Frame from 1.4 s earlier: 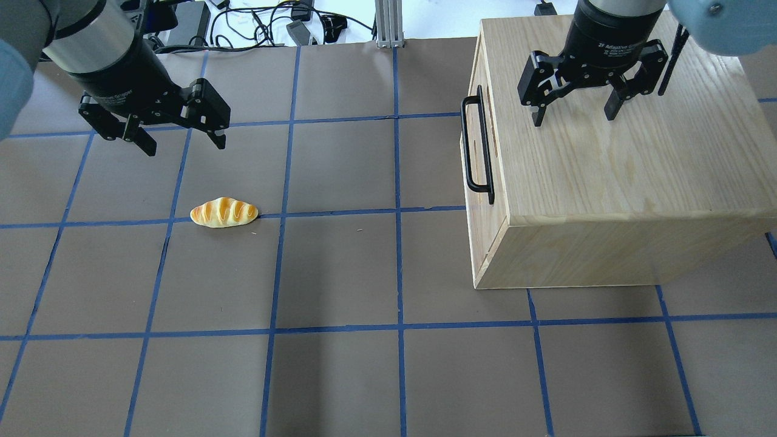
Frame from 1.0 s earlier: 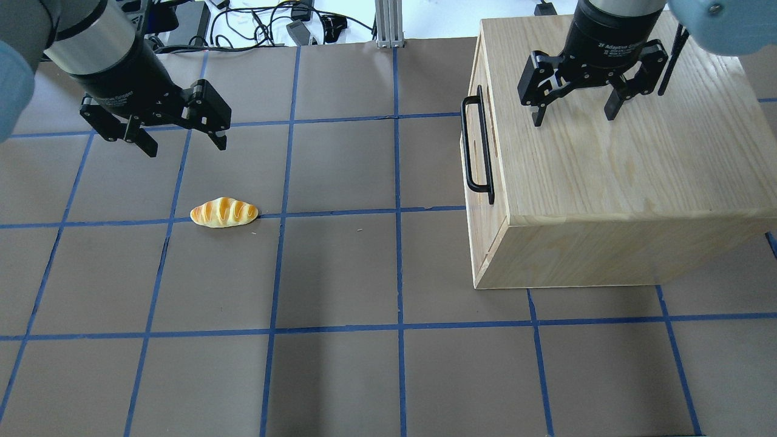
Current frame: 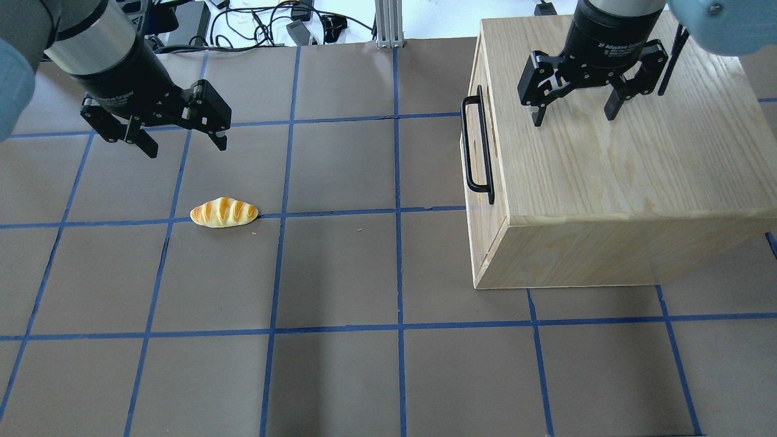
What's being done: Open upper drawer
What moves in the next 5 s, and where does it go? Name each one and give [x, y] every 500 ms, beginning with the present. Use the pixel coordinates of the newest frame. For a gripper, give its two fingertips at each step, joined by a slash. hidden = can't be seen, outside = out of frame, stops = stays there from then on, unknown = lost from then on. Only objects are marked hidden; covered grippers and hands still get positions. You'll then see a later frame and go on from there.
robot's left gripper: [158, 152]/[222, 145] [159, 146]/[221, 139] [161, 145]/[222, 135] [190, 129]/[248, 114] [272, 118]/[326, 93] [341, 129]/[393, 108] [381, 135]/[432, 114] [407, 139]/[457, 121] [419, 148]/[468, 132] [422, 152]/[472, 136] [423, 153]/[472, 138]

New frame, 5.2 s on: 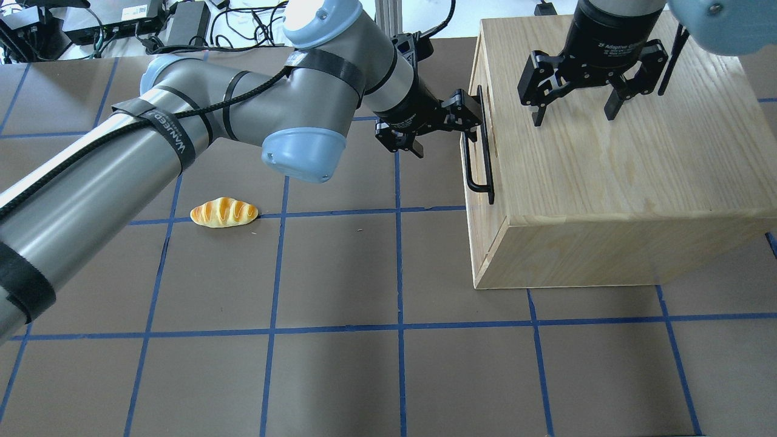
upper wooden drawer with black handle: [605, 144] [598, 144] [592, 144] [585, 144] [580, 144] [574, 145] [567, 146] [560, 146] [553, 146] [546, 146] [535, 146]
robot's left gripper: [424, 152]/[472, 138] [418, 145]/[466, 133] [409, 141]/[458, 131] [400, 141]/[449, 133] [392, 144]/[442, 136] [388, 144]/[438, 136] [382, 144]/[432, 137] [375, 144]/[425, 138] [368, 143]/[418, 138] [361, 142]/[411, 140] [350, 138]/[400, 137]

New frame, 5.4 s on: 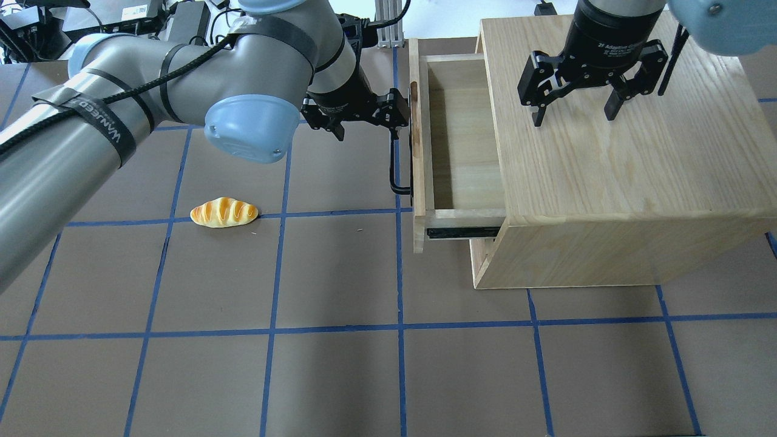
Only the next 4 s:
upper wooden drawer with black handle: [529, 146] [522, 146] [512, 147] [503, 147] [494, 147] [484, 147] stops
robot's left gripper: [344, 136]/[394, 135] [338, 134]/[388, 134] [328, 129]/[379, 130] [319, 125]/[368, 127] [310, 125]/[360, 128] [302, 122]/[352, 125] [289, 112]/[342, 115] [207, 111]/[266, 108] [142, 114]/[208, 111]

